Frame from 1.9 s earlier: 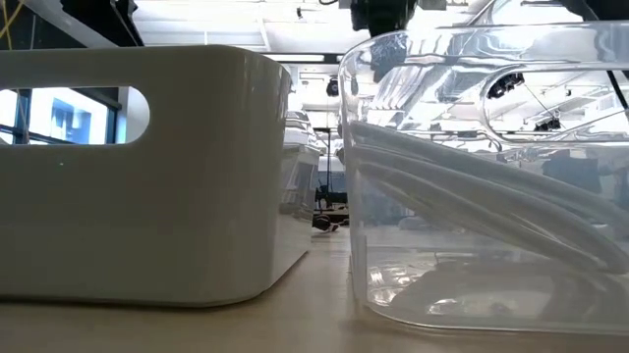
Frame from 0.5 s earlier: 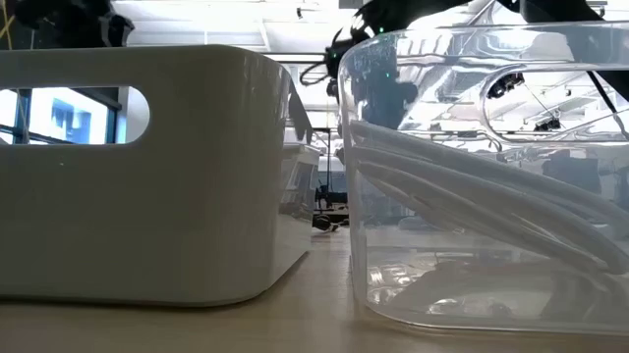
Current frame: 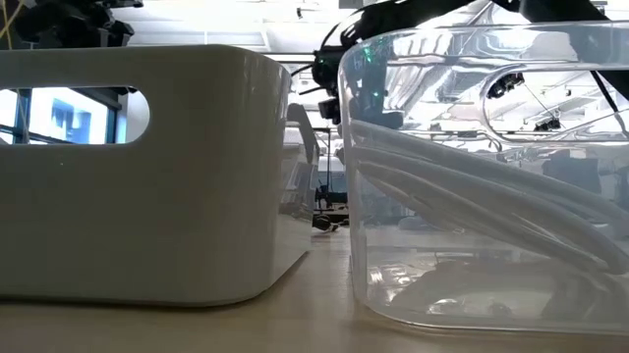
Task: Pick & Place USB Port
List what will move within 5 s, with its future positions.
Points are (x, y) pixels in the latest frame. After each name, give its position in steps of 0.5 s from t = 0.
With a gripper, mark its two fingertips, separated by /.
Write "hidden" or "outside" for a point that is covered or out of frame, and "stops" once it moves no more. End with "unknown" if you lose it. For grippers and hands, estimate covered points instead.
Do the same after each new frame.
robot's left gripper: (141, 74)/(132, 75) (142, 74)/(133, 75) (141, 74)/(133, 75) (142, 73)/(134, 75) (142, 73)/(134, 75) (142, 73)/(134, 74) (141, 74)/(133, 75) (141, 74)/(133, 75) (148, 70)/(141, 70) outside outside
robot's right gripper: (366, 167)/(356, 162) (359, 169)/(352, 167) (372, 196)/(361, 194) (365, 202)/(355, 199) (365, 209)/(356, 206) (359, 210)/(351, 207) (359, 225)/(354, 222) (356, 222)/(356, 222) (327, 149)/(327, 149) (318, 25)/(318, 25) outside

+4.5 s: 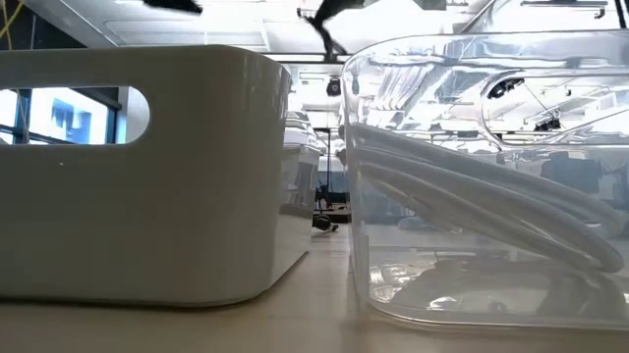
robot's right gripper: (318, 25)/(318, 25) outside outside outside outside outside outside outside outside outside outside

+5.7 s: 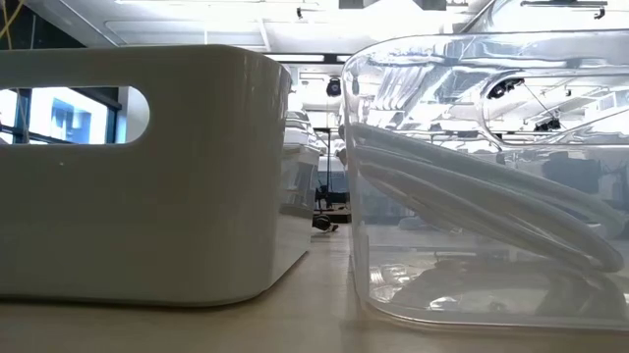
black USB hub: hidden (183, 3) (119, 14) hidden hidden hidden hidden hidden hidden hidden hidden
robot's left gripper: outside outside outside outside (194, 71)/(199, 60) (193, 85)/(201, 64) outside (256, 79)/(257, 70) (266, 139)/(265, 132) (265, 163)/(263, 159) (267, 165)/(263, 161)

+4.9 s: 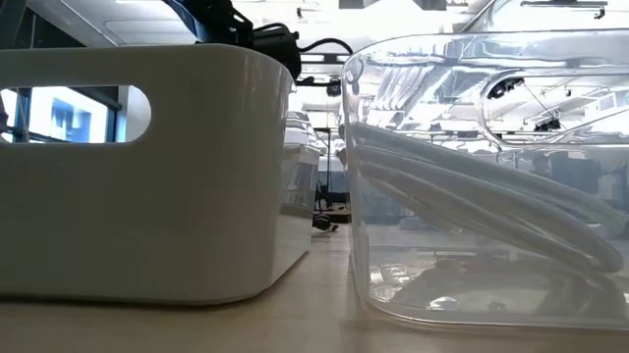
black bundled cable: (322, 224) (322, 224) (322, 224) (322, 224) (307, 225) hidden (254, 37) (257, 26) (179, 20) hidden hidden
robot's left gripper: (267, 165)/(264, 162) (267, 160)/(263, 155) (268, 172)/(263, 170) (268, 181)/(263, 179) (255, 184)/(255, 184) (269, 110)/(269, 110) outside outside outside (174, 17)/(174, 17) (190, 30)/(188, 20)

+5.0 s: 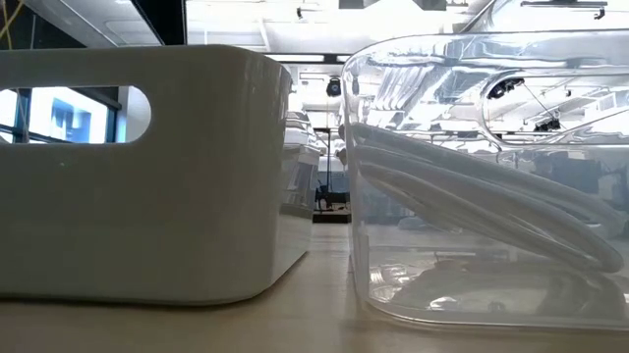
robot's left gripper: (190, 30)/(188, 20) (178, 52)/(176, 41) (209, 47)/(204, 40) (159, 97)/(150, 89) (185, 147)/(171, 144) (183, 169)/(166, 167) (170, 192)/(149, 189) (161, 219)/(150, 218) (185, 175)/(184, 174) outside outside

